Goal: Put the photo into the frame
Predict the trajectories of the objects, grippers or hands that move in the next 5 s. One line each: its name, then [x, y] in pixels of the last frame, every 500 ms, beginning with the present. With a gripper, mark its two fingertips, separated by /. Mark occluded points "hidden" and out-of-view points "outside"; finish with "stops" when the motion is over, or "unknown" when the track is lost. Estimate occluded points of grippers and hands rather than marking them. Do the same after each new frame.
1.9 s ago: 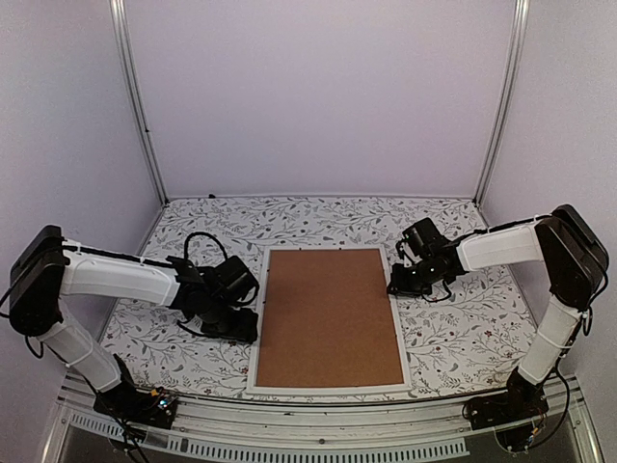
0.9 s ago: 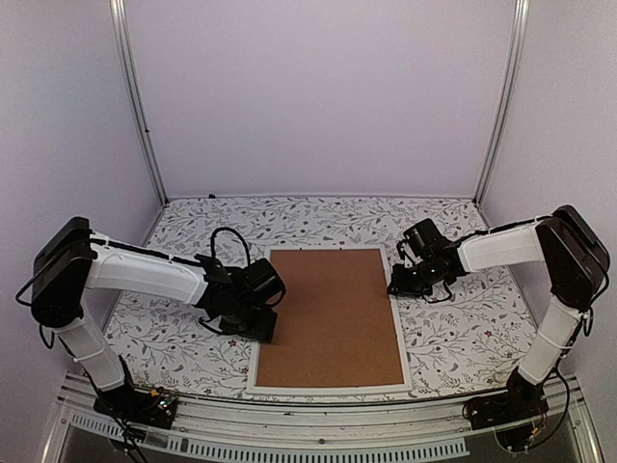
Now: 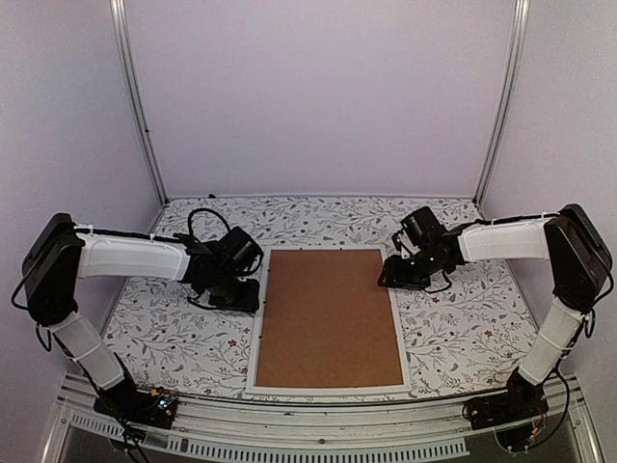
robot's left gripper: [241, 305]/[257, 307] [249, 307]/[265, 308] [256, 309]/[264, 310] stops
robot's right gripper: [379, 284]/[396, 286] [389, 276]/[408, 278] [391, 256]/[407, 258] [389, 269]/[403, 270] [386, 271]/[400, 272] [382, 269]/[396, 270] [378, 269]/[392, 268] [370, 269]/[384, 266] [385, 282]/[400, 280] [390, 294]/[406, 292] [388, 296]/[404, 294]

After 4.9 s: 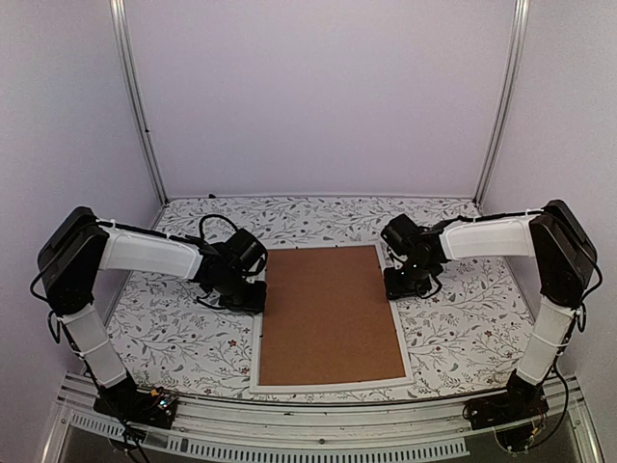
robot's right gripper: [388, 296]/[403, 294] [392, 293]/[407, 292] [393, 295]/[408, 294] [389, 297]/[404, 295] [385, 299]/[400, 296] [387, 304]/[403, 300] [405, 322]/[421, 318] [399, 328]/[415, 325] stops

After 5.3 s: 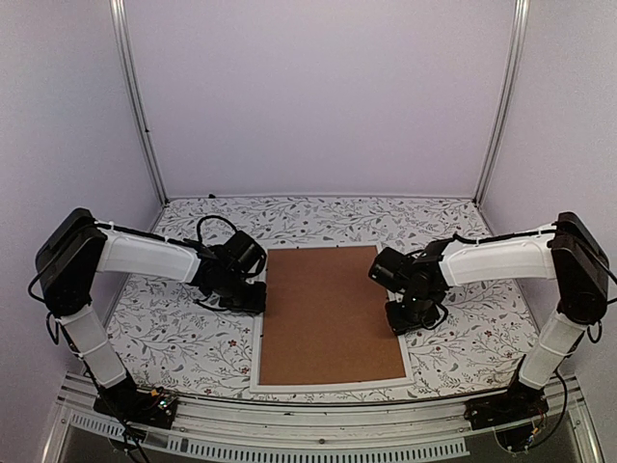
white picture frame with brown backing: [327, 315] [327, 315] [327, 315] [327, 316] [321, 317] [308, 319] [310, 318] [315, 316] [318, 316] [319, 314] [318, 303]
robot's left gripper: [256, 309]/[264, 310] [256, 309]/[264, 310] [248, 305]/[267, 307] [240, 284]/[267, 285] [229, 276]/[257, 278] [236, 267]/[264, 271] [238, 267]/[256, 270] [243, 268]/[243, 268] [224, 281]/[237, 279] [238, 267]/[257, 264] [236, 286]/[245, 285]
robot's right gripper: [395, 333]/[411, 328] [388, 334]/[405, 328] [381, 317]/[402, 315] [387, 306]/[397, 305] [376, 297]/[379, 295] [349, 281]/[357, 273] [369, 279]/[390, 270] [393, 296]/[421, 293] [403, 315]/[435, 318] [403, 315]/[423, 320] [389, 273]/[405, 274]

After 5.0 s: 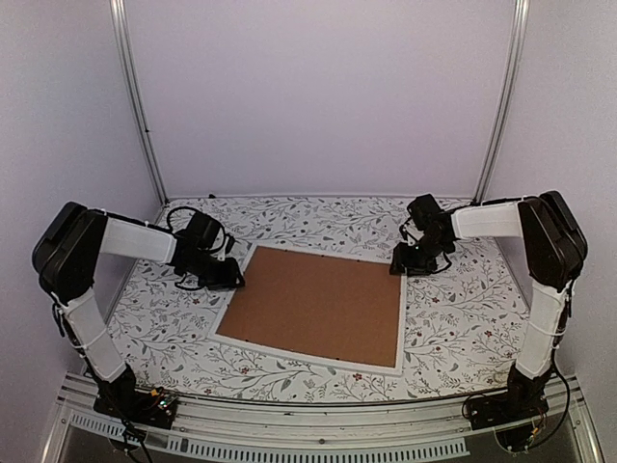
white picture frame with brown backing: [318, 303] [327, 314] stops
robot's left gripper: [236, 286]/[245, 285] [230, 305]/[247, 304] [227, 301]/[252, 300] [225, 300]/[251, 300] [225, 301]/[251, 300] [225, 301]/[250, 301] [231, 305]/[253, 305] [232, 305]/[254, 304] [230, 301]/[250, 301] [221, 293]/[236, 292] [222, 298]/[237, 297]
robot's right gripper: [389, 273]/[405, 274] [388, 271]/[411, 271] [410, 270]/[432, 268] [408, 279]/[430, 276] [406, 283]/[428, 280] [404, 284]/[426, 280] [402, 285]/[425, 279] [399, 286]/[423, 278] [391, 277]/[416, 273] [390, 285]/[415, 281] [391, 287]/[415, 282]

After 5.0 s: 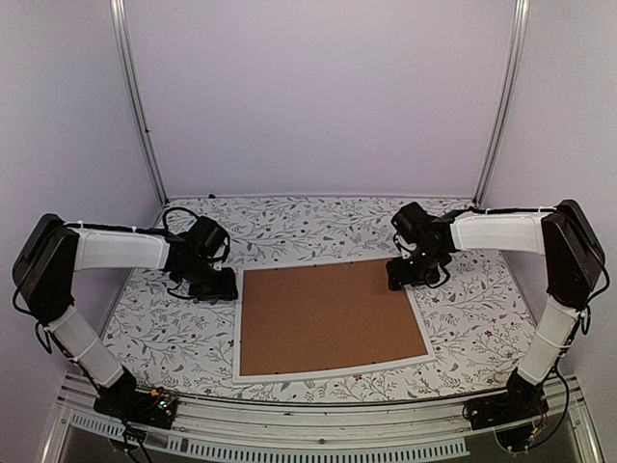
robot's left gripper: [221, 297]/[237, 297] [226, 303]/[241, 303] [233, 301]/[249, 301] [237, 299]/[253, 300] [237, 299]/[253, 300] [249, 300]/[265, 302] [245, 304]/[265, 307] [220, 327]/[245, 330] [221, 337]/[247, 340] [223, 336]/[249, 339] [237, 335]/[263, 341]
robot's right gripper: [391, 286]/[415, 282] [391, 288]/[415, 284] [391, 289]/[416, 285] [402, 293]/[425, 291] [409, 295]/[422, 295] stops

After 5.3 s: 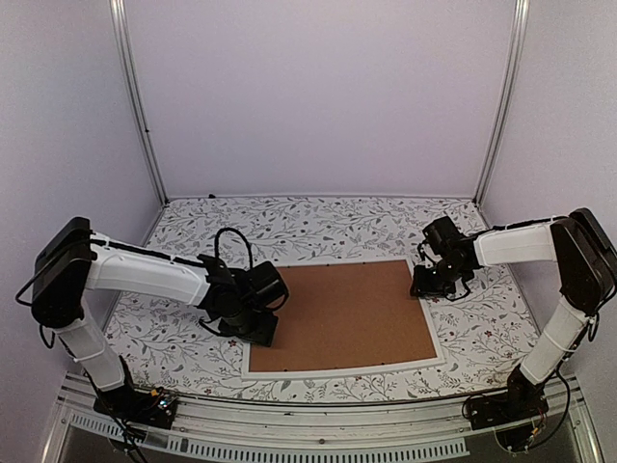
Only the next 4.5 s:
white picture frame with brown backing: [337, 314] [332, 312] [327, 310] [322, 308] [322, 308] [322, 308] [321, 307] [312, 300] stops
robot's left gripper: [244, 333]/[270, 340] [241, 324]/[269, 330] [232, 315]/[259, 316] [266, 308]/[290, 320] [345, 339]/[359, 363] [356, 355]/[360, 363] [357, 355]/[358, 357] [351, 342]/[351, 342] [346, 338]/[350, 346] [343, 338]/[349, 349]
robot's right gripper: [411, 295]/[421, 295] [411, 296]/[422, 296] [412, 295]/[421, 294] [393, 276]/[399, 275] [396, 271]/[418, 270] [412, 306]/[433, 306] [410, 306]/[434, 307] [403, 301]/[430, 305] [402, 303]/[425, 312] [402, 307]/[424, 316]

